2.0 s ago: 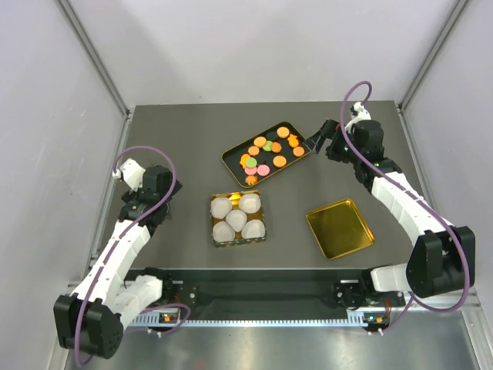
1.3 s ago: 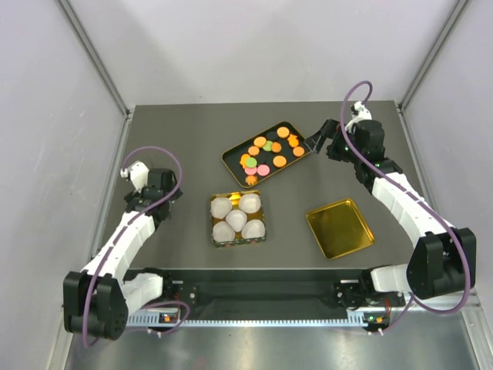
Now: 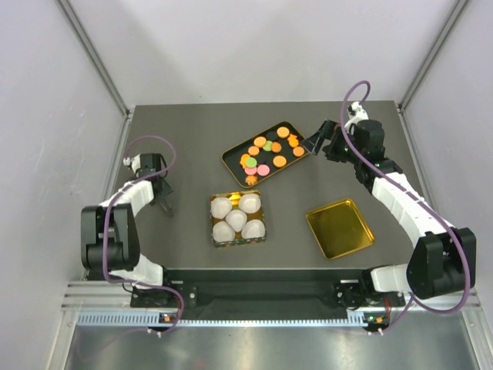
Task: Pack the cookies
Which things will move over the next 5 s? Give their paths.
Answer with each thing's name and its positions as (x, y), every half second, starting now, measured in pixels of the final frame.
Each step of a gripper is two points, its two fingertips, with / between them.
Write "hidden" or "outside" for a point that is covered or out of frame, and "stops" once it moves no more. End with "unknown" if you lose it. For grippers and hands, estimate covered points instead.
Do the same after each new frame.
metal tongs: (163, 198) (170, 167) (208, 160) (236, 166) (241, 170) (243, 172) (245, 173) stops
robot's left gripper: (156, 199)/(164, 194) (166, 175)/(177, 170) (203, 164)/(215, 163) (228, 175)/(240, 176) (231, 177)/(243, 178) (234, 177)/(246, 178) stops

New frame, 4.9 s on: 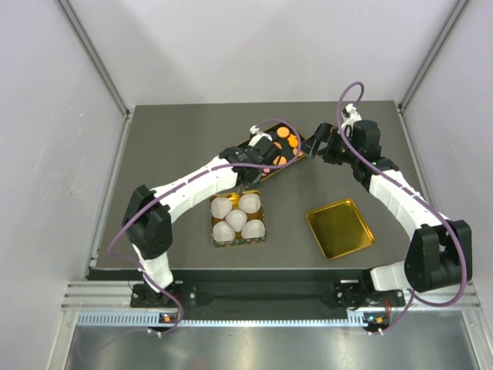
metal tongs: (246, 175) (246, 173) (235, 187) (233, 201) (234, 207) (235, 212) (235, 213) (236, 214) (233, 207) (240, 174) (239, 165)
green round cookie: hidden hidden (250, 170) (249, 185) (251, 192) (251, 198) (251, 201) (252, 203) stops
robot's left gripper: (237, 177)/(248, 180) (236, 176)/(246, 179) (225, 193)/(236, 195) (223, 209)/(233, 211) (224, 213)/(233, 215) (223, 215)/(233, 218) (222, 219)/(231, 222) (221, 218)/(235, 222) (224, 211)/(236, 215) (230, 178)/(242, 182) (229, 169)/(241, 172)

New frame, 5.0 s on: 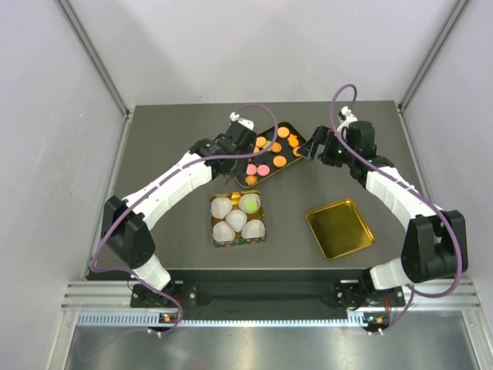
metal tongs: (239, 164) (237, 166) (237, 168) (237, 168) (233, 165) (226, 171) (213, 203) (211, 214) (210, 221) stops
orange fish-shaped cookie: hidden hidden hidden hidden hidden (237, 158) (226, 186) (224, 199) (223, 207) stops
robot's left gripper: (227, 167)/(239, 171) (228, 170)/(239, 173) (228, 170)/(239, 173) (229, 170)/(238, 173) (227, 167)/(235, 169) (214, 173)/(223, 175) (202, 208)/(212, 211) (198, 219)/(207, 222) stops

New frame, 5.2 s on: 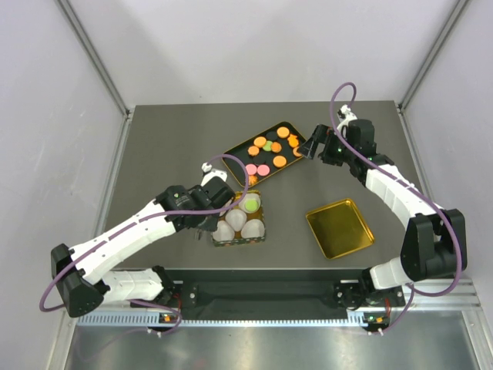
metal tongs: (213, 219) (213, 219) (213, 219) (219, 208) (236, 178) (250, 161) (253, 165) stops
robot's left gripper: (201, 220)/(210, 223) (201, 220)/(211, 223) (200, 220)/(212, 223) (204, 215)/(216, 219) (234, 177)/(248, 181) (238, 165)/(252, 169) (241, 169)/(254, 173) stops

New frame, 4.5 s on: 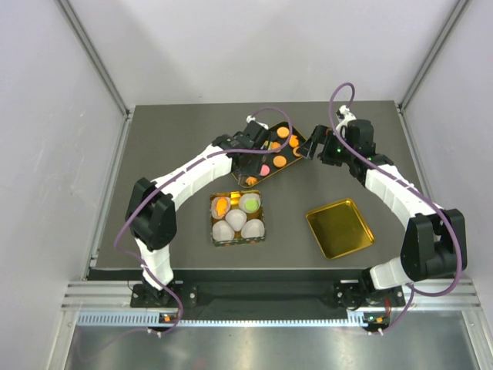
metal tongs: (253, 167) (251, 165) (250, 163) (236, 178) (223, 206) (217, 221) (216, 225) (218, 218) (229, 195) (240, 171) (246, 157)
black sandwich cookie: hidden hidden (260, 152) (251, 164) (241, 194) (237, 213) (237, 221) stops
robot's left gripper: (241, 170)/(253, 173) (242, 171)/(251, 174) (242, 167)/(251, 170) (229, 176)/(238, 179) (211, 216)/(220, 218) (207, 227)/(216, 230) (205, 229)/(216, 233) (206, 223)/(219, 227) (226, 177)/(239, 181) (230, 166)/(243, 170) (235, 162)/(246, 165)

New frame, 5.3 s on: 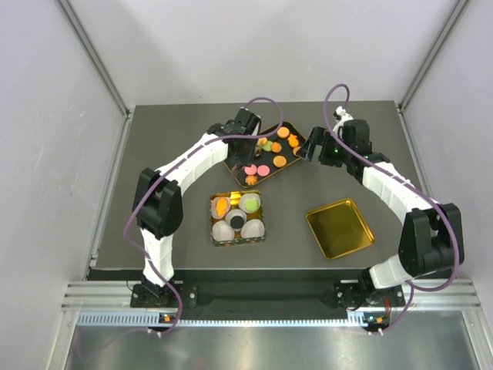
metal tongs: (246, 156) (243, 157) (240, 159) (239, 160) (243, 158) (238, 158) (237, 164) (236, 166) (237, 165) (237, 162) (236, 161)
orange round cookie: (253, 150) (251, 154) (248, 158) (247, 161) (247, 161) (246, 160) (246, 160) (245, 160) (245, 158) (244, 154) (243, 153)
robot's left gripper: (237, 162)/(246, 165) (235, 159)/(243, 161) (228, 163)/(236, 165) (230, 166)/(238, 168) (231, 162)/(243, 166) (226, 162)/(239, 165) (225, 169)/(238, 172) stops

